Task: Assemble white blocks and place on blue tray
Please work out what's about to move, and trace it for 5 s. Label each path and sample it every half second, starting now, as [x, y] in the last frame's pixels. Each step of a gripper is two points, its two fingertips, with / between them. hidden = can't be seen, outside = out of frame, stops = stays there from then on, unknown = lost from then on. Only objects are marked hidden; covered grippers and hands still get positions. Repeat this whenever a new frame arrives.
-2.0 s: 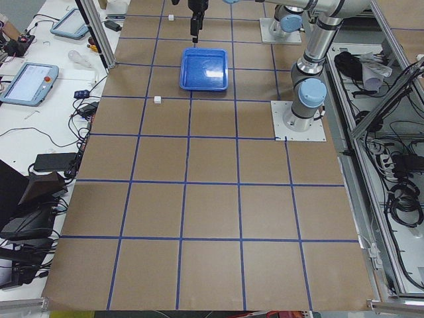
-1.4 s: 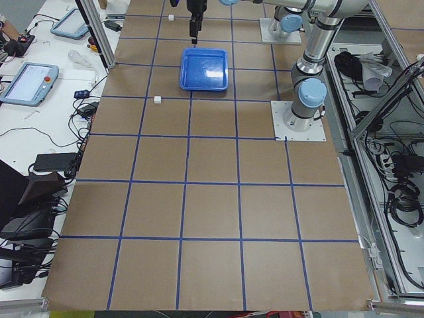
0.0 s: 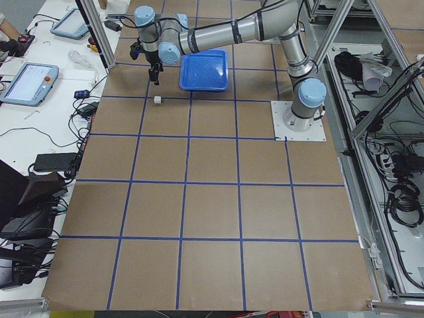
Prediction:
white block: [158, 100] [158, 100] [158, 100] [158, 100] [158, 97] [160, 92] [179, 76] [197, 64] [200, 68] [202, 71] [203, 72]
robot's left gripper: [158, 85]/[162, 72] [154, 97]/[158, 85] [156, 103]/[160, 91] [156, 104]/[160, 94] [157, 103]/[159, 97] [159, 97]/[160, 92] [180, 73]/[180, 68] [197, 68]/[197, 64] [201, 72]/[201, 68] [203, 75]/[203, 71] [204, 76]/[204, 69]
robot's right gripper: outside [184, 0]/outside [184, 4]/[172, 1] [181, 5]/[169, 3] [177, 8]/[165, 4] [176, 11]/[164, 8] [179, 14]/[167, 12] [179, 14]/[167, 13] [179, 16]/[166, 15] [177, 17]/[168, 16] [175, 17]/[170, 16]

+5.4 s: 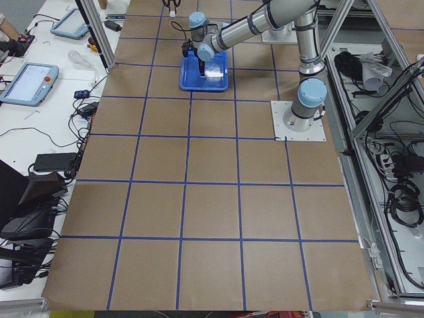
white block: [172, 13] [174, 18] [176, 24] [178, 26] hidden hidden hidden hidden hidden hidden hidden
robot's left gripper: [203, 75]/[203, 67] [198, 76]/[199, 67] [201, 76]/[202, 74] [204, 78]/[204, 78] stops
robot's right gripper: [176, 13]/[171, 13] [176, 15]/[171, 15] [180, 24]/[174, 25] [189, 34]/[183, 34] [197, 47]/[191, 47] [202, 55]/[196, 54] [205, 60]/[199, 59] [204, 64]/[199, 64] [204, 66]/[199, 66] [206, 68]/[200, 67] [208, 69]/[202, 68]

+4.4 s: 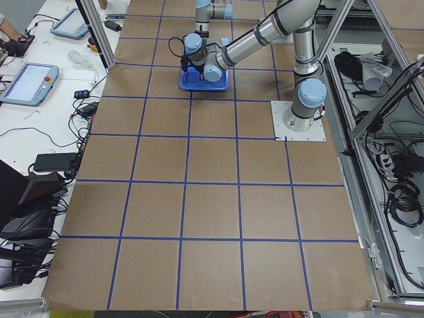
robot's left gripper: [204, 77]/[204, 77] [204, 77]/[204, 77] [205, 77]/[205, 76] [205, 76]/[205, 76] [205, 76]/[205, 76] [205, 76]/[205, 76] [206, 74]/[206, 74] [203, 75]/[203, 74] [199, 71]/[199, 71] [197, 64]/[197, 64] [199, 57]/[200, 52]
robot's right gripper: [205, 67]/[200, 67] [207, 69]/[202, 68] [208, 70]/[203, 69] [210, 70]/[202, 69] [211, 66]/[197, 64] [208, 50]/[196, 46] [202, 28]/[196, 22] [201, 8]/[200, 1] outside stops

